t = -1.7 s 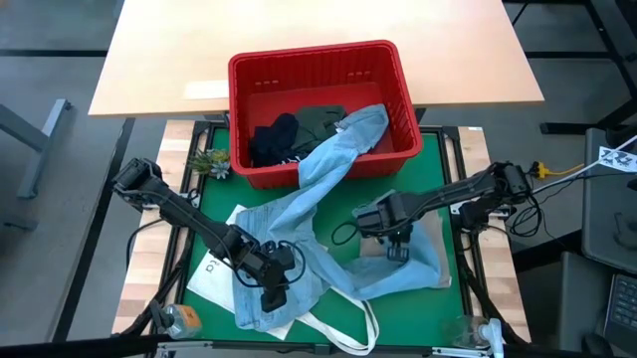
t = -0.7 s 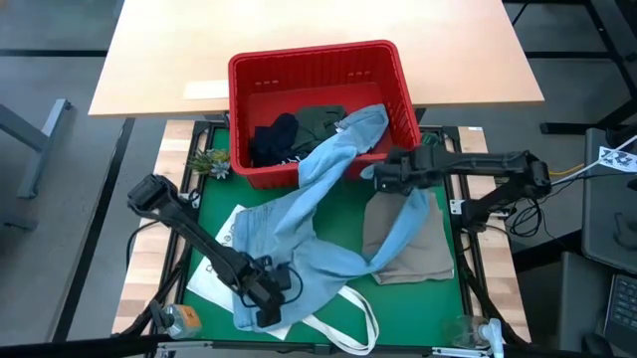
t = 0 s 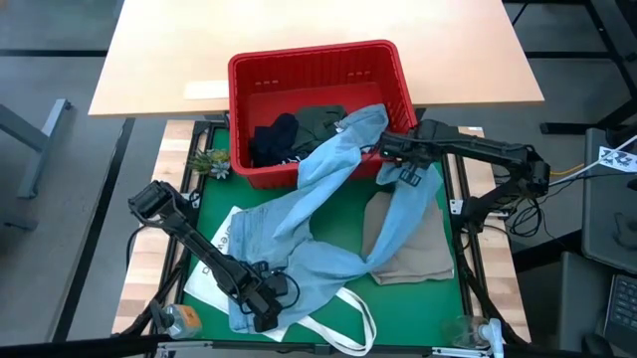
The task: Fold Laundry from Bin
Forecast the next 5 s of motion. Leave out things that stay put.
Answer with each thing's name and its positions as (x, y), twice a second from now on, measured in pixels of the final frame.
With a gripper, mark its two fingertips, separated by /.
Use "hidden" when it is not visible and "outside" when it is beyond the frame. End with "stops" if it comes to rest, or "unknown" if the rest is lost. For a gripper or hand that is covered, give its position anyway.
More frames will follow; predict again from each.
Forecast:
white tote bag: (268, 283) (268, 283) (268, 283) (268, 283) (268, 283) (268, 283) (268, 283) (269, 282) (276, 277) stops
robot's left gripper: (272, 299)/(273, 304) (274, 297)/(274, 303) (277, 298)/(278, 304) (274, 289)/(275, 294) (267, 261)/(269, 266) (271, 247)/(273, 252) (271, 247)/(273, 252) (271, 248)/(273, 253) (271, 254)/(273, 259) (279, 285)/(281, 290) (272, 298)/(275, 308)
robot's right gripper: (424, 155)/(424, 155) (424, 154)/(425, 152) (423, 152)/(427, 140) (409, 159)/(416, 148) (388, 192)/(392, 181) (370, 241)/(369, 229) (377, 264)/(374, 252) (377, 253)/(377, 251) (396, 207)/(397, 206) (402, 212)/(403, 210) (401, 217)/(405, 208)

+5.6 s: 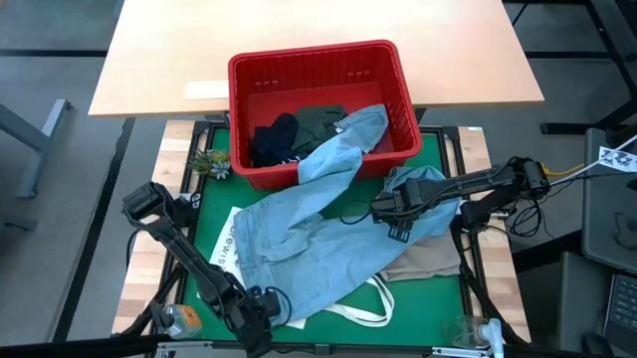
light blue jeans: (331, 222) (331, 222) (331, 222) (331, 222) (331, 222) (329, 221) (324, 220) (319, 218) (306, 224) (301, 229) (300, 231)
white tote bag: (279, 274) (279, 274) (279, 274) (279, 274) (279, 274) (277, 274) (272, 271) (268, 269) stops
folded beige garment: (414, 236) (414, 236) (414, 236) (414, 236) (414, 236) (414, 236) (412, 236) (411, 237) (403, 243) stops
robot's left gripper: (270, 326)/(272, 337) (268, 328)/(270, 339) (268, 327)/(270, 337) (268, 322)/(270, 332) (271, 324)/(273, 334) (270, 327)/(272, 336) (258, 327)/(258, 327) (221, 292)/(221, 293) (184, 300)/(184, 300) (198, 320)/(199, 321) (202, 316)/(205, 322)
robot's right gripper: (401, 219)/(405, 207) (401, 219)/(405, 207) (401, 219)/(405, 207) (400, 219)/(404, 207) (399, 219)/(403, 207) (399, 219)/(403, 207) (400, 219)/(404, 207) (387, 214)/(392, 202) (390, 231)/(393, 219) (394, 238)/(397, 226) (397, 238)/(400, 226)

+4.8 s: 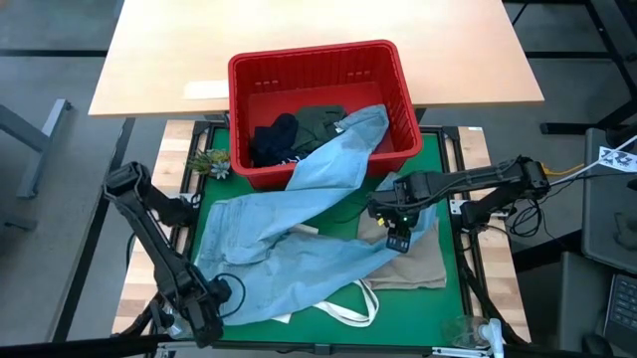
robot's left gripper: (200, 317)/(203, 323) (210, 315)/(212, 320) (261, 279)/(265, 283) (316, 251)/(318, 257) (359, 227)/(361, 232) (359, 221)/(362, 226) (359, 222)/(361, 227) (359, 221)/(361, 226) (359, 214)/(362, 219) (361, 215)/(365, 221) (357, 243)/(361, 247)
robot's right gripper: (396, 238)/(399, 227) (409, 229)/(411, 217) (419, 215)/(423, 203) (429, 221)/(433, 208) (414, 210)/(420, 198) (416, 187)/(425, 178) (421, 191)/(431, 183) (419, 193)/(422, 190) (415, 205)/(415, 205) (411, 227)/(411, 227) (411, 235)/(411, 234)

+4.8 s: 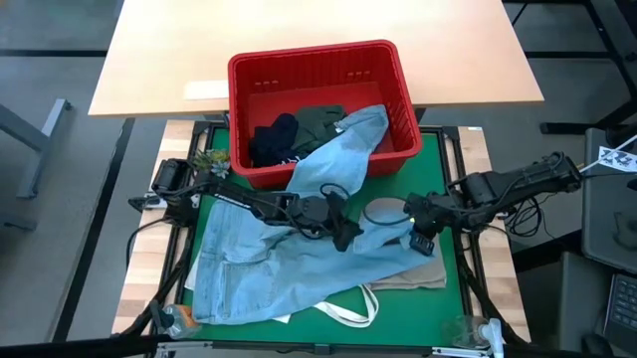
robot's left gripper: (359, 228)/(363, 234) (352, 252)/(356, 256) (356, 238)/(361, 241) (367, 230)/(367, 231) (365, 235)/(365, 235) (352, 250)/(352, 250) (353, 247)/(353, 247) (363, 220)/(363, 220) (355, 242)/(355, 242) (342, 276)/(342, 276) (338, 282)/(338, 283)
robot's right gripper: (410, 234)/(410, 234) (411, 235)/(411, 234) (403, 228)/(404, 227) (397, 228)/(398, 226) (398, 234)/(398, 232) (396, 242)/(396, 231) (393, 241)/(392, 229) (394, 272)/(391, 262) (388, 254)/(384, 242) (368, 242)/(365, 230) (357, 241)/(355, 231)

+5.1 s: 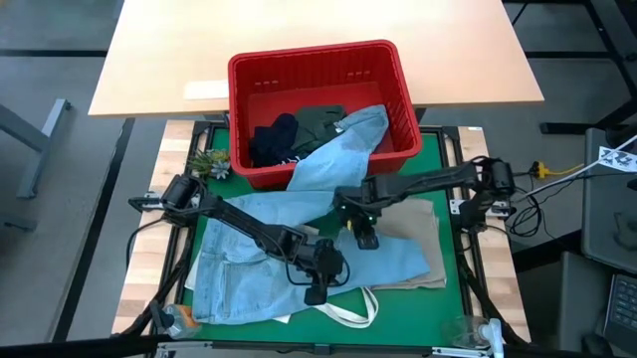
light blue jeans: (300, 240) (300, 240) (300, 240) (300, 237) (303, 231) (304, 229) (306, 228) (310, 228) stops
robot's left gripper: (338, 283)/(338, 283) (338, 282)/(338, 283) (339, 279)/(339, 279) (352, 256)/(352, 256) (385, 187)/(385, 187) (391, 143)/(391, 144) (387, 170)/(387, 170) (388, 213)/(388, 213) (382, 145)/(382, 145) (388, 128)/(388, 129) (390, 139)/(390, 139)
robot's right gripper: (357, 240)/(355, 230) (367, 242)/(367, 233) (366, 240)/(366, 238) (379, 234)/(379, 233) (404, 192)/(404, 192) (413, 186)/(413, 186) (430, 179)/(430, 179) (443, 178)/(443, 178) (444, 190)/(444, 190) (444, 182)/(444, 182) (448, 194)/(448, 194)

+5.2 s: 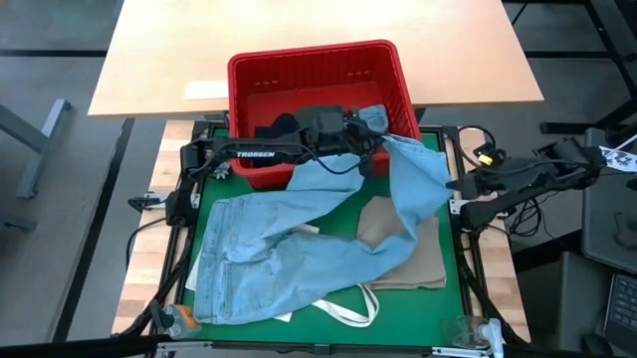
robot's left gripper: (388, 135)/(389, 135) (381, 126)/(383, 131) (353, 154)/(354, 160) (329, 241)/(328, 248) (310, 262)/(311, 268) (281, 249)/(283, 254) stops
robot's right gripper: (446, 188)/(446, 188) (448, 174)/(448, 174) (447, 180)/(447, 180) (447, 184)/(447, 184) (447, 185)/(447, 185) (447, 196)/(447, 196) (442, 198)/(442, 198) (444, 166)/(444, 166) (460, 141)/(460, 141) (460, 152)/(460, 152) (455, 198)/(456, 198)

